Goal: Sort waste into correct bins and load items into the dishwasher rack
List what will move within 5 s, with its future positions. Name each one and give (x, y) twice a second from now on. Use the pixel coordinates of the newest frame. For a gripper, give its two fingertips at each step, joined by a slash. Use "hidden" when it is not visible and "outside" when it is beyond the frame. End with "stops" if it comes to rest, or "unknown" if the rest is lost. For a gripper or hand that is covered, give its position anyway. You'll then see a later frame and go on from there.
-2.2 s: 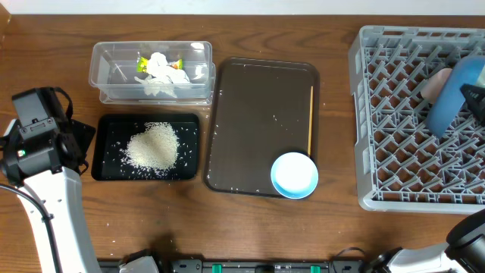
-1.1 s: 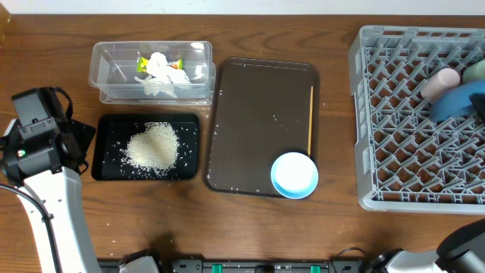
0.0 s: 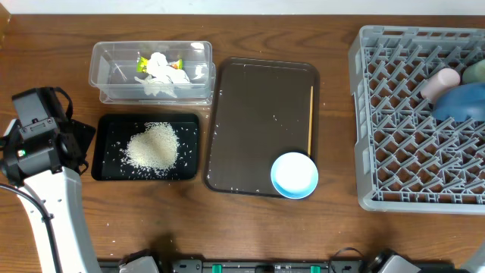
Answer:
dark blue plate: (469, 102) (469, 102) (468, 103) (469, 104) (469, 113) (465, 143) (461, 152) stops
light blue bowl: (294, 175) (294, 175) (294, 175) (294, 175) (294, 175) (294, 175) (294, 175) (294, 175) (294, 175) (294, 174) (292, 152)
right gripper: outside outside (467, 89)/(473, 95) (468, 96)/(474, 100) (474, 96)/(480, 102) (453, 94)/(462, 92) (421, 84)/(430, 68) (348, 111)/(352, 92) (308, 146)/(316, 133) (271, 176)/(283, 171) (269, 156)/(279, 152)

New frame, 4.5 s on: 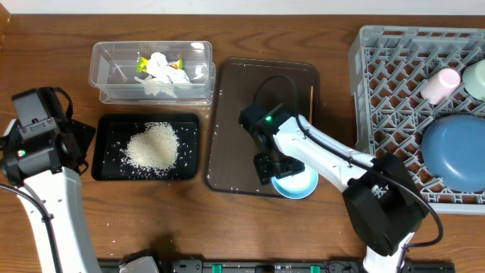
light blue bowl: (294, 175) (292, 154) (290, 133) (314, 99) (378, 49) (372, 66) (381, 77) (393, 85) (402, 95) (412, 106) (414, 108)
right gripper: (271, 177)/(283, 172) (269, 158)/(279, 153) (267, 138)/(275, 134) (295, 104)/(302, 100) (371, 49)/(374, 44) (371, 67)/(374, 63) (378, 75)/(383, 71) (388, 81)/(393, 77) (395, 88)/(400, 84) (402, 96)/(408, 91) (407, 94)/(414, 86)

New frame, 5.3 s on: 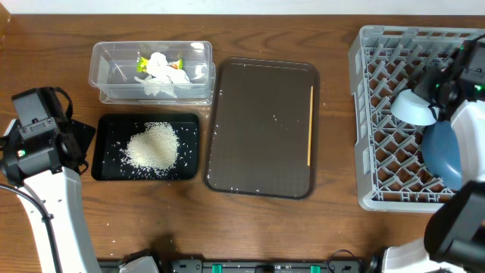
right gripper: (416, 93)/(424, 82) (407, 108)/(413, 99) (405, 110)/(410, 103) (407, 105)/(411, 99) (426, 112)/(431, 105) (380, 100)/(383, 86) (332, 95)/(335, 76) (305, 104)/(320, 97) (299, 112)/(319, 111) (299, 111)/(318, 110) (299, 106)/(320, 105)

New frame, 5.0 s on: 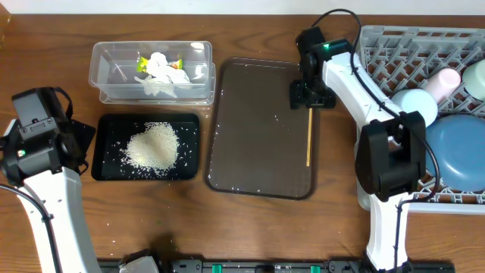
wooden chopstick: (310, 127) (310, 127) (308, 128) (323, 99) (377, 70) (372, 103) stops
right gripper: (299, 106)/(320, 105) (299, 113)/(317, 112) (303, 116)/(312, 116) (320, 88)/(326, 88) (375, 62)/(381, 63) (372, 73)/(391, 74) (380, 76)/(399, 77) (358, 120)/(368, 105) (343, 150)/(349, 125) (338, 157)/(347, 133) (324, 156)/(355, 143)

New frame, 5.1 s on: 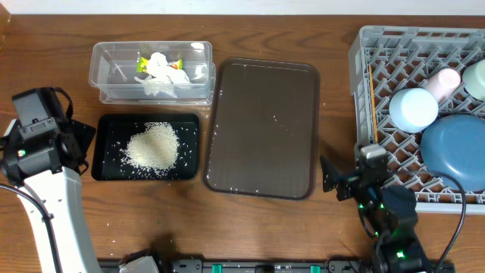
left gripper: (58, 135)/(85, 138) (58, 135)/(85, 138) (58, 135)/(85, 138) (58, 135)/(85, 138) (58, 135)/(85, 138) (58, 135)/(85, 138) (66, 126)/(95, 132) (88, 105)/(121, 118) (116, 133)/(152, 132) (129, 157)/(165, 150) (133, 155)/(171, 150)
right gripper: (321, 156)/(356, 145) (339, 156)/(374, 146) (347, 158)/(382, 155) (355, 155)/(393, 155) (360, 152)/(399, 154) stops

